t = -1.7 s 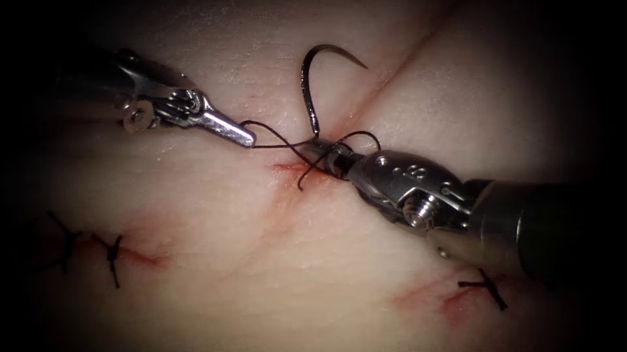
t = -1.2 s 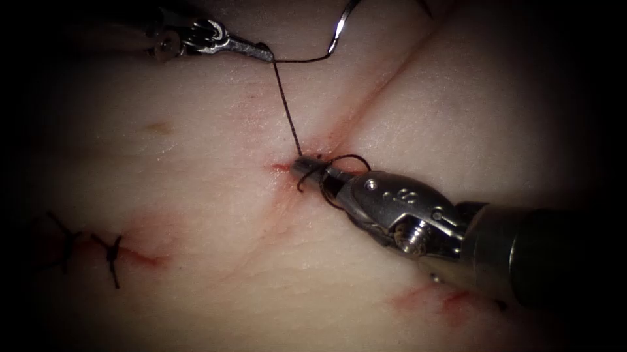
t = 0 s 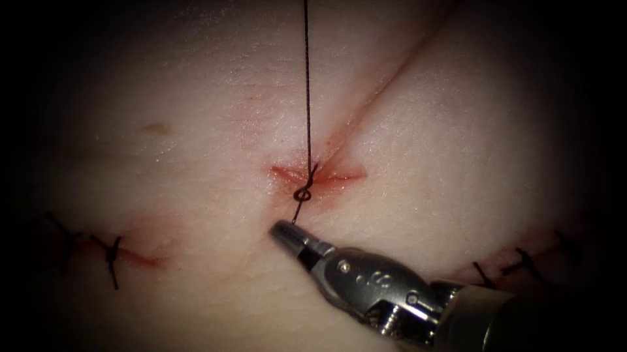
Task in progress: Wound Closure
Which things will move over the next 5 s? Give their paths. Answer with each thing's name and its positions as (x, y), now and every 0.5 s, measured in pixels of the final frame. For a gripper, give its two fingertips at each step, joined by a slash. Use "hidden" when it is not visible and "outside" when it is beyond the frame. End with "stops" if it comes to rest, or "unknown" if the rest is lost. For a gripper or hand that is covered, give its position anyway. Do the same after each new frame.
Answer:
curved suture needle: hidden hidden hidden hidden hidden hidden hidden (321, 59) (257, 168) (306, 285) (353, 236)
black suture thread: (307, 108) (304, 112) (301, 117) (299, 119) (298, 119) (288, 115) (279, 111) (269, 108) (243, 117) (255, 152) (272, 142)
left gripper: outside outside outside outside outside outside outside (203, 115)/(198, 127) (141, 165)/(132, 177) (181, 217)/(169, 228) (219, 196)/(212, 207)
right gripper: (272, 231)/(278, 223) (263, 240)/(270, 232) (254, 249)/(262, 241) (250, 255)/(259, 246) (248, 257)/(257, 248) (285, 258)/(298, 229) (322, 258)/(340, 209) (359, 259)/(381, 190) (386, 159)/(399, 97) (313, 102)/(315, 89) (279, 125)/(281, 115)

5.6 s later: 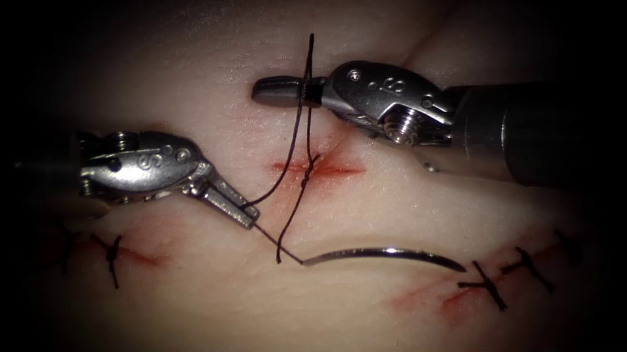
curved suture needle: (386, 256) (400, 207) (381, 181) (365, 204) (349, 238) (345, 258) (349, 268) (346, 278) (343, 318) hidden hidden
black suture thread: (292, 156) (299, 156) (298, 158) (294, 167) (288, 177) (283, 187) (277, 198) (273, 203) (268, 213) (276, 228) (288, 244)
left gripper: (258, 214)/(250, 227) (283, 183)/(277, 194) (268, 162)/(263, 172) (248, 175)/(241, 186) (225, 197)/(217, 208) (219, 210)/(210, 222) (223, 217)/(215, 229) (222, 228)/(213, 239) (223, 265)/(214, 277) outside outside
right gripper: (252, 96)/(255, 86) (236, 87)/(238, 76) (239, 128)/(239, 117) (254, 160)/(251, 150) (273, 190)/(265, 181) (286, 224)/(269, 210) (296, 260)/(264, 237) (277, 260)/(262, 252) (284, 235)/(274, 230) (296, 196)/(287, 190) (307, 154)/(299, 148)

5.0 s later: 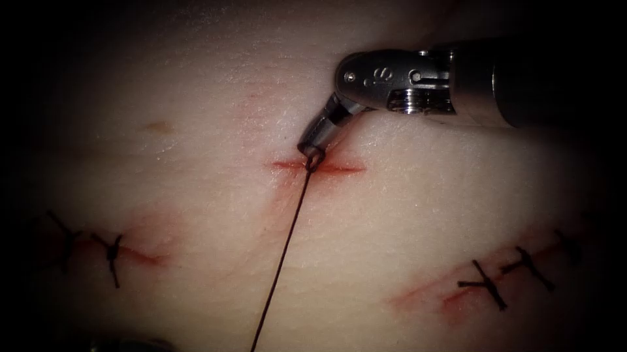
curved suture needle: hidden hidden hidden hidden hidden hidden (374, 334) (360, 276) (351, 213) (369, 221) (389, 250)
black suture thread: (288, 244) (294, 241) (292, 239) (290, 237) (286, 226) (274, 217) (268, 198) (272, 171) (285, 158) (291, 167) (298, 182)
left gripper: outside outside outside outside outside (223, 339)/(212, 350) (217, 285)/(207, 302) (214, 219)/(205, 235) (223, 181)/(216, 195) (244, 195)/(239, 208) (267, 227)/(263, 242)
right gripper: (307, 154)/(299, 148) (309, 146)/(301, 138) (301, 144)/(293, 136) (301, 140)/(291, 124) (320, 131)/(304, 80) (310, 117)/(309, 57) (258, 128)/(261, 96) (235, 153)/(235, 142) (228, 172)/(227, 160) (221, 163)/(222, 150) (244, 150)/(261, 123)

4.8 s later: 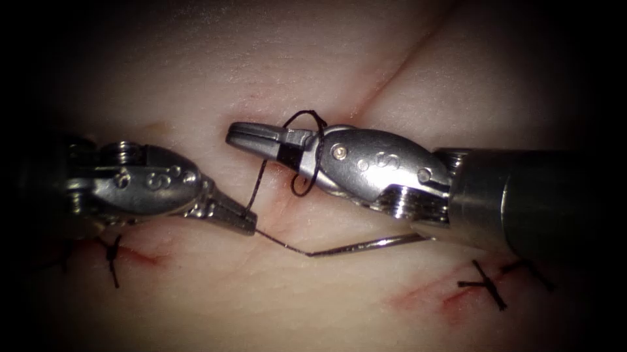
curved suture needle: (382, 242) (398, 263) (402, 245) (388, 222) (355, 224) (285, 200) (281, 152) (277, 103) (277, 66) (290, 39) (300, 20)
black suture thread: (289, 176) (311, 191) (319, 183) (314, 174) (293, 172) (262, 160) (279, 140) (295, 119) stops
left gripper: (257, 219)/(253, 234) (282, 239)/(279, 256) (296, 226)/(294, 242) (290, 214)/(287, 229) (253, 196)/(249, 211) (185, 150)/(180, 162) outside outside outside outside outside
right gripper: (226, 140)/(230, 127) (271, 165)/(307, 117) (288, 145)/(333, 99) (278, 123)/(315, 88) (284, 129)/(293, 120) (288, 170)/(297, 161) (286, 191)/(295, 182) (284, 213)/(292, 203) (279, 224)/(289, 215) (276, 230)/(285, 221) (271, 232)/(280, 223)

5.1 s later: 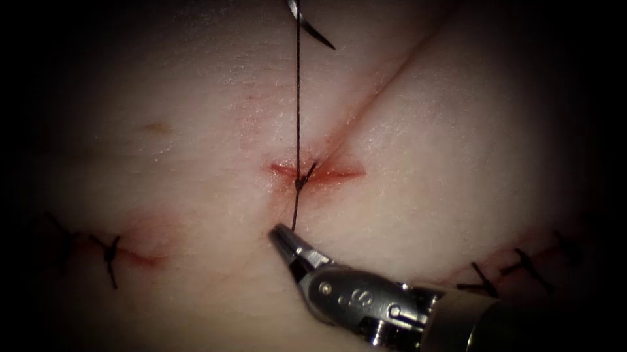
curved suture needle: (302, 16) hidden hidden hidden hidden hidden hidden hidden hidden (288, 146) (246, 295)
black suture thread: (299, 117) (302, 117) (321, 119) (319, 119) (313, 121) (308, 122) (305, 122) (300, 110) (293, 90) (258, 164) (206, 276)
right gripper: (270, 233)/(279, 224) (277, 235)/(287, 226) (259, 263)/(303, 205) (287, 190)/(328, 138) (289, 154)/(325, 105) (265, 148)/(301, 100) (246, 145)/(282, 98) (299, 160)/(333, 111) (396, 186)/(428, 134) (498, 202)/(532, 152) (521, 201)/(555, 155)

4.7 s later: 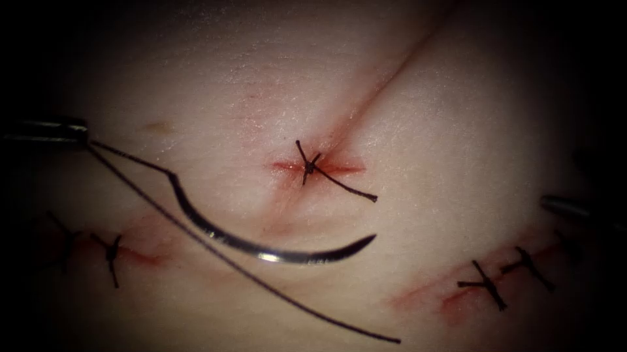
curved suture needle: (263, 242) (235, 330) hidden (127, 270) hidden hidden hidden hidden hidden hidden hidden
black suture thread: (227, 250) (192, 293) (74, 274) (86, 243) (86, 225) (78, 215) hidden hidden hidden hidden hidden
left gripper: (87, 126)/(87, 142) (169, 236)/(168, 249) (105, 167)/(74, 238) (149, 135)/(114, 217) (143, 105)/(96, 193) (104, 76)/(39, 166) (193, 109)/(153, 187) (281, 141)/(267, 209) (370, 174)/(381, 230) (374, 174)/(382, 218) (378, 173)/(384, 207)
right gripper: (542, 201)/(578, 156) (506, 201)/(539, 154) (505, 205)/(536, 158) (489, 219)/(521, 170) (482, 222)/(515, 173) (481, 220)/(514, 170) (467, 217)/(499, 163) (452, 214)/(484, 156) (438, 211)/(468, 150) stops

